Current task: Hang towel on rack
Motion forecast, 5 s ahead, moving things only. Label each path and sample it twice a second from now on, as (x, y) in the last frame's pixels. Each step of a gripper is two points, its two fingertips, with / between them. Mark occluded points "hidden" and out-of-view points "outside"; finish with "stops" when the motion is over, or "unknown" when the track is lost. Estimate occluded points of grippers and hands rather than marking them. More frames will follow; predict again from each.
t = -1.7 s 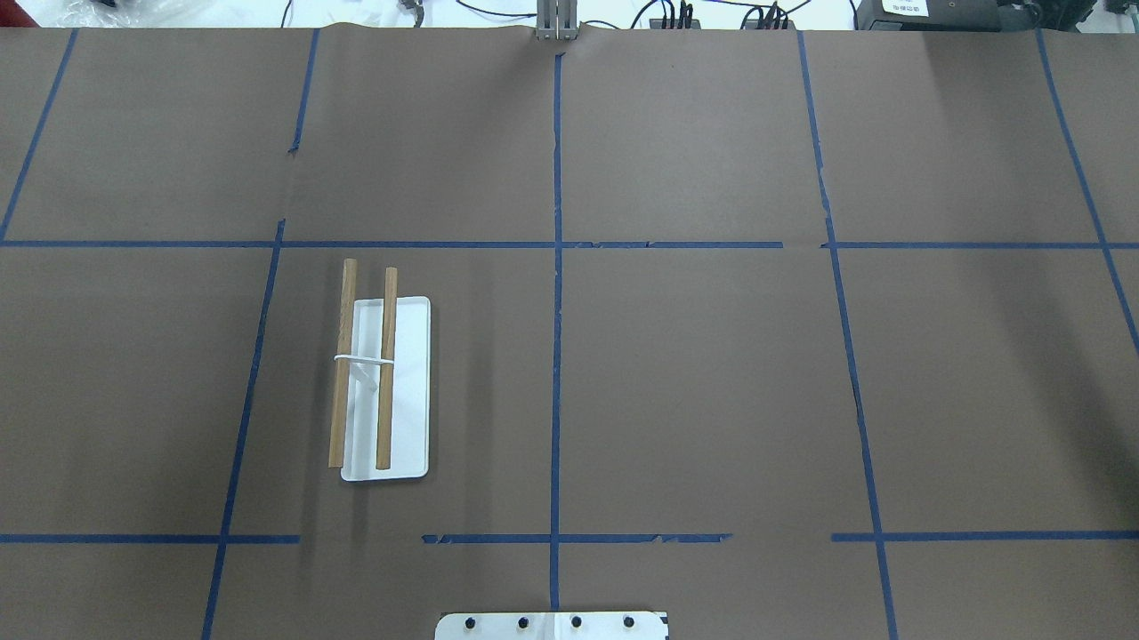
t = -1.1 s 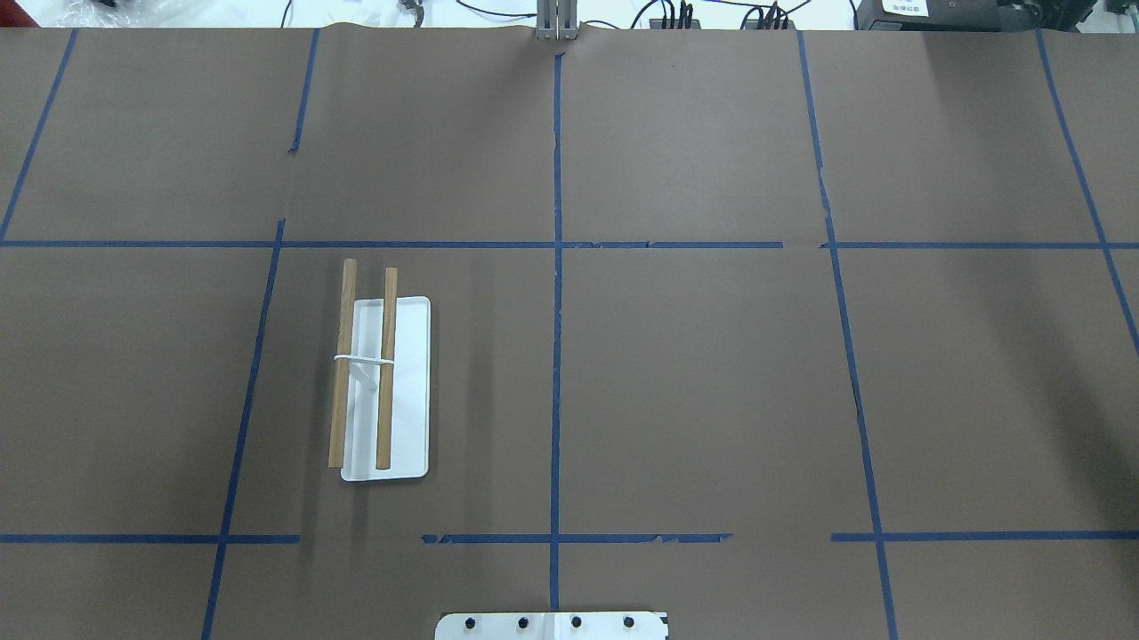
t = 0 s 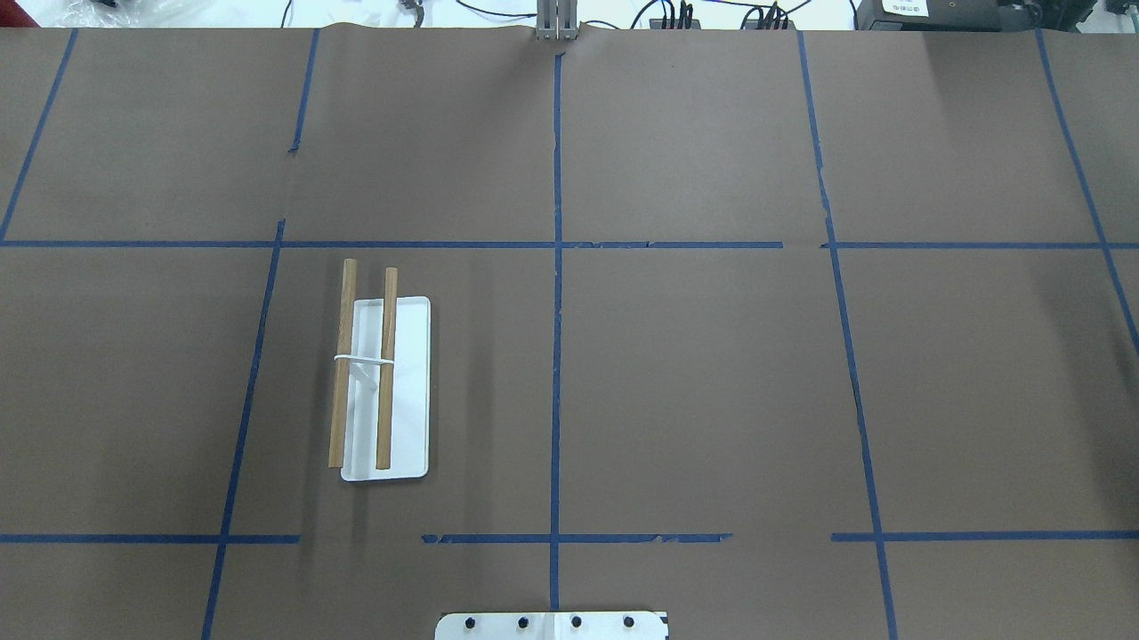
purple towel: hidden hidden hidden hidden hidden (1079, 267) (899, 221) (786, 248) (673, 283) (613, 316) (592, 332)
robot's left gripper: outside outside outside outside outside outside outside (61, 105)/(130, 76) (262, 185)/(330, 133) (393, 216)/(457, 149) (472, 226)/(538, 155)
robot's right gripper: outside outside outside outside outside outside (953, 145)/(955, 145) (807, 164)/(810, 164) (697, 207)/(700, 207) (620, 252)/(623, 251) (592, 272)/(595, 271)

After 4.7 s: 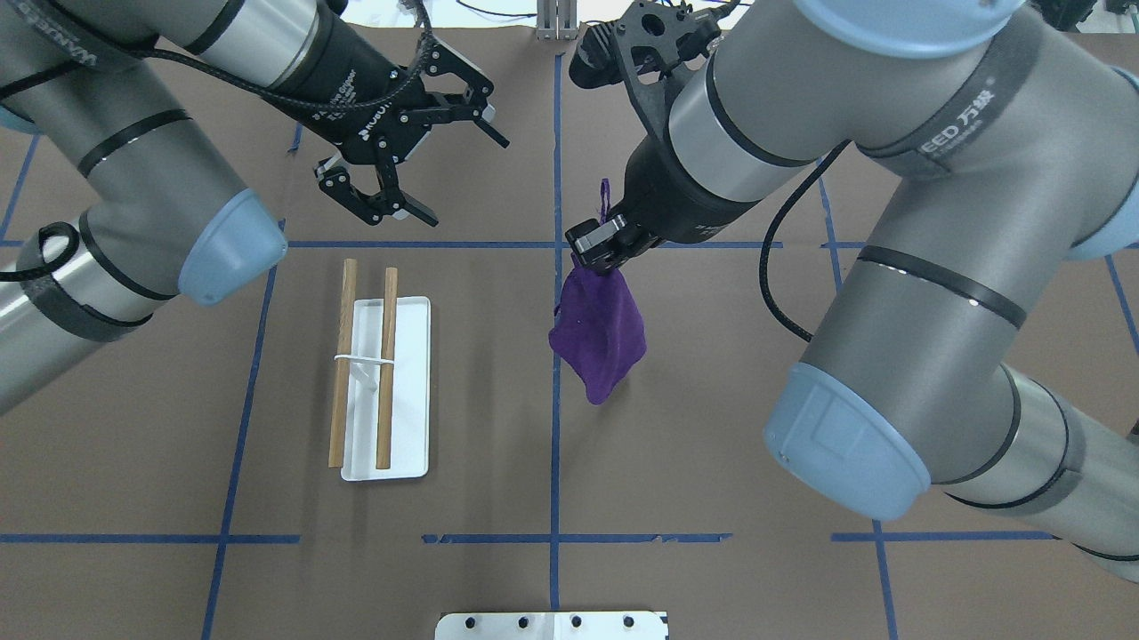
purple towel: (598, 329) (588, 334) (577, 340) (591, 340) (581, 341) (587, 340) (572, 330) (516, 340) (430, 341) (371, 332) (341, 327)
robot's left gripper: (433, 217)/(498, 146) (499, 243)/(565, 175) (529, 279)/(593, 218) (541, 278)/(596, 226) (574, 257)/(576, 255) (575, 257)/(577, 255) (571, 259)/(572, 257) (487, 278)/(489, 277) (338, 272)/(339, 270) (220, 303)/(222, 302) (185, 309)/(186, 308)
robot's right gripper: (601, 264)/(604, 263) (589, 275)/(592, 274) (586, 274)/(588, 273) (585, 274)/(588, 273) (585, 274)/(587, 273) (584, 270)/(596, 264) (593, 280)/(668, 240) (736, 267)/(815, 232) (824, 253)/(905, 229) (851, 234)/(933, 215) (855, 230)/(937, 212)

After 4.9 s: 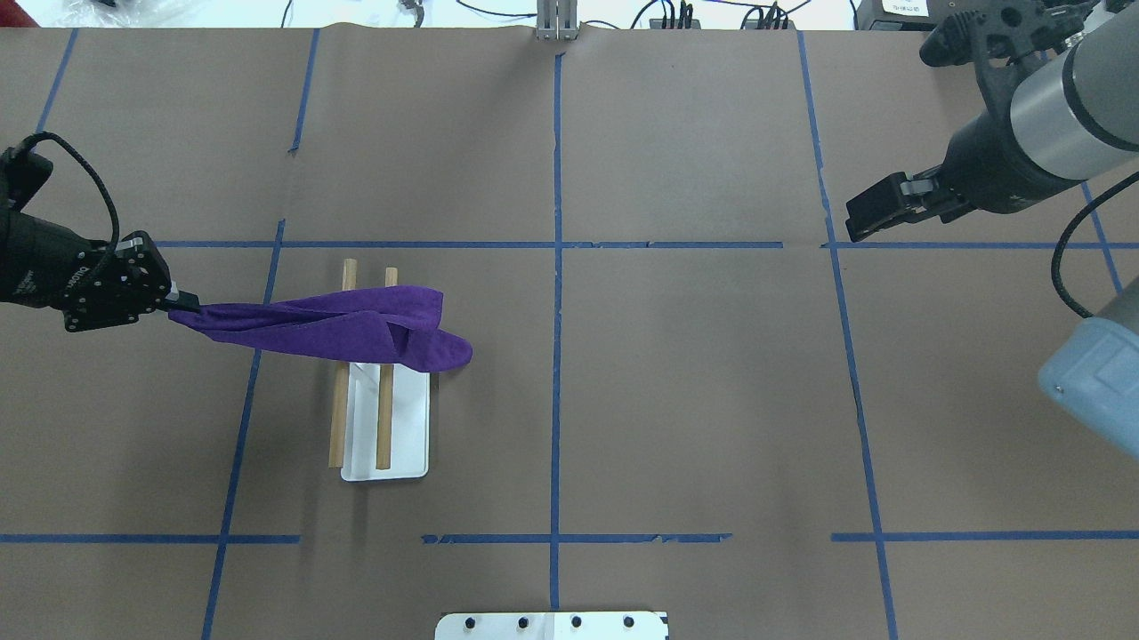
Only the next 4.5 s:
purple towel: (347, 327) (334, 327) (362, 330) (376, 331) stops
robot's left gripper: (193, 307)/(194, 306) (170, 318)/(172, 316) (119, 333)/(167, 297) (10, 317)/(67, 303) outside outside outside outside outside outside
robot's right gripper: (854, 231)/(936, 213) (858, 229)/(941, 212) (925, 215)/(1010, 201) (1098, 176)/outside outside outside outside outside outside outside

